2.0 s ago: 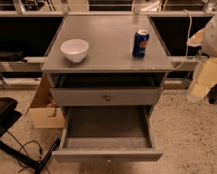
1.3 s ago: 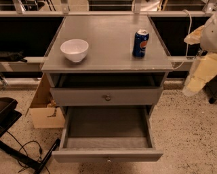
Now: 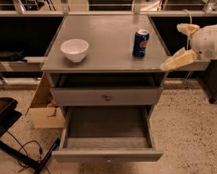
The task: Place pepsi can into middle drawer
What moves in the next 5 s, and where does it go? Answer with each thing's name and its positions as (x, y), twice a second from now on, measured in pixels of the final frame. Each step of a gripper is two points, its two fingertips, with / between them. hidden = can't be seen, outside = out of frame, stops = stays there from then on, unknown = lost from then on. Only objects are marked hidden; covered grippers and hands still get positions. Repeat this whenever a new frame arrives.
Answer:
blue pepsi can: (141, 43) (141, 43) (141, 43) (141, 43) (141, 43) (141, 43) (141, 43) (140, 43) (140, 43) (140, 40) (141, 37)
robot gripper: (162, 68)/(178, 27) (158, 63)/(175, 26) (154, 58)/(172, 25) (149, 53)/(169, 23) (143, 47)/(164, 22) (137, 44)/(158, 23) (132, 46)/(152, 27) (130, 44)/(144, 30) (132, 41)/(141, 32) (131, 38)/(142, 27) (131, 36)/(143, 22)

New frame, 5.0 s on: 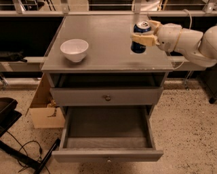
blue pepsi can: (141, 37) (144, 55) (144, 77) (142, 86) (147, 89) (145, 89) (140, 94) (132, 107) (121, 117) (118, 122) (115, 126)
robot gripper: (131, 36)/(143, 22) (133, 55)/(144, 41) (133, 79)/(143, 64) (133, 88)/(140, 74) (138, 91)/(146, 78) (136, 91)/(144, 78) (131, 97)/(138, 83) (124, 110)/(130, 96) (114, 121)/(119, 107) (111, 126)/(115, 113) (109, 132)/(112, 118)

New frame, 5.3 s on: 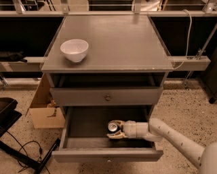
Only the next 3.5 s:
robot gripper: (107, 135)/(110, 122) (107, 135)/(110, 122) (108, 141)/(111, 118) (110, 147)/(113, 114) (107, 145)/(108, 112) (115, 149)/(112, 112) (127, 159)/(117, 116) (141, 170)/(121, 124)

